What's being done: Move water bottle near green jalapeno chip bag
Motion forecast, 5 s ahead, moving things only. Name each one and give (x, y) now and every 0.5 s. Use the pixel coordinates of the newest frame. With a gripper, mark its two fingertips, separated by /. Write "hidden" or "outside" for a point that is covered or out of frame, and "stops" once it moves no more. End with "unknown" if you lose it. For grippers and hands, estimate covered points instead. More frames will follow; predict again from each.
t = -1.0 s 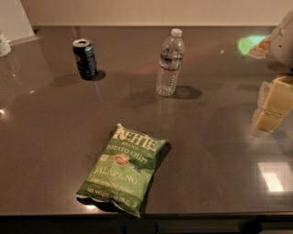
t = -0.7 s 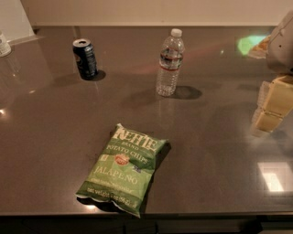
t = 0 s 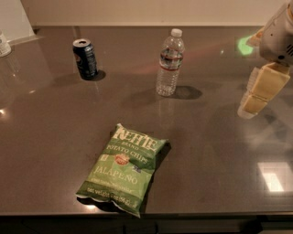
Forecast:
robot gripper: (244, 116)/(248, 43) (230, 99)/(240, 35) (212, 86)/(227, 32) (198, 82)/(213, 34) (184, 78)/(200, 35) (175, 75)/(190, 36) (168, 74)/(182, 38) (165, 70)/(174, 45) (162, 66)/(166, 53) (161, 67)/(165, 53) (159, 72)/(163, 58)

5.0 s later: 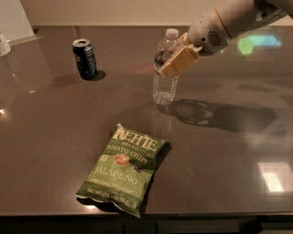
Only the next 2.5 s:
clear plastic water bottle: (167, 69) (162, 78) (158, 87) (154, 93) stops
robot gripper: (159, 72)/(163, 58) (155, 82)/(159, 67) (151, 92)/(156, 76) (148, 99)/(152, 83) (149, 101)/(154, 80) (149, 103)/(155, 76)

